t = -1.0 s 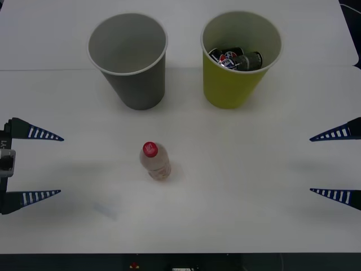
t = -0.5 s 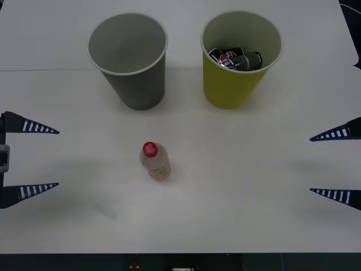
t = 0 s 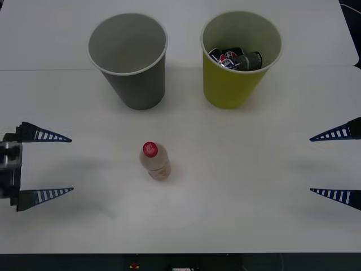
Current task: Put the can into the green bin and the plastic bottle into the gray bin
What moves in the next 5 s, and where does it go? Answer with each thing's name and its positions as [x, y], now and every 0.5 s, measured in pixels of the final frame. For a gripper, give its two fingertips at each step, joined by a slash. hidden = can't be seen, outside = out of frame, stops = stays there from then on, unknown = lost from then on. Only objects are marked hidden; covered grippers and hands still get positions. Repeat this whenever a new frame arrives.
plastic bottle with red cap: [156, 161] [156, 161] [156, 161] [156, 161] [156, 161] [156, 161] [155, 160] [155, 156] [144, 151] [127, 139] [113, 113]
robot's left gripper: [70, 188]/[68, 144] [85, 184]/[80, 143] [97, 184]/[91, 146] [119, 180]/[112, 143] [143, 177]/[135, 142] [162, 175]/[153, 141] [164, 169]/[159, 149] [163, 162]/[161, 154] [154, 160]/[152, 153] [135, 149]/[132, 142] [125, 126]/[120, 120]

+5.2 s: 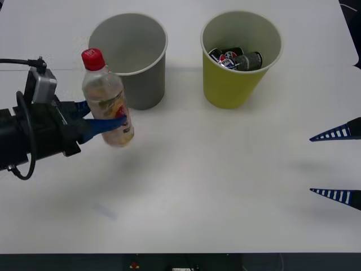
plastic bottle with red cap: [108, 100] [92, 69] [83, 37] [93, 12] [112, 10] [126, 53] [137, 68] [147, 61] stops
robot's left gripper: [119, 112]/[113, 106] [101, 85]/[95, 80] [89, 48]/[82, 43] [95, 14]/[89, 10] [117, 11]/[110, 7] [131, 19]/[108, 3] [127, 23]/outside [99, 52]/[81, 20] [82, 96]/[69, 59] [63, 137]/[54, 96] [67, 174]/[64, 129]

